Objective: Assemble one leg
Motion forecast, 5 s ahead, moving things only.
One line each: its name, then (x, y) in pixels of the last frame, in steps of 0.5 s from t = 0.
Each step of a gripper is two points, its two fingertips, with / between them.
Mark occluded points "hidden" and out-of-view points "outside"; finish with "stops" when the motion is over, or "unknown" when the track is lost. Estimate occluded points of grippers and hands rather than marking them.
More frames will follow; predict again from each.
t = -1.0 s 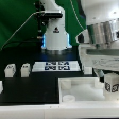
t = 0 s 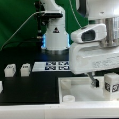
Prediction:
white table leg with tags: (112, 86) (112, 86) (111, 86) (112, 86) (112, 86) (112, 86) (112, 86) (112, 86) (107, 86) (102, 85) (101, 85)
white square tabletop: (89, 91) (89, 91) (89, 91) (89, 91) (89, 91) (89, 91) (89, 91) (89, 91) (85, 91) (82, 90) (81, 90)
gripper: (99, 86)/outside (106, 85)/(118, 84) (106, 84)/(117, 85) (111, 83)/(116, 86) (109, 82)/(118, 88) (105, 81)/outside (101, 84)/outside (108, 84)/outside (103, 83)/(114, 84) (97, 82)/(108, 85) (92, 81)/(114, 86)

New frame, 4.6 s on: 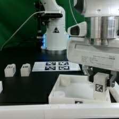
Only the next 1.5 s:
gripper: (96, 82)/(107, 85) (94, 79)/(117, 84) (97, 75)/outside (97, 75)/outside

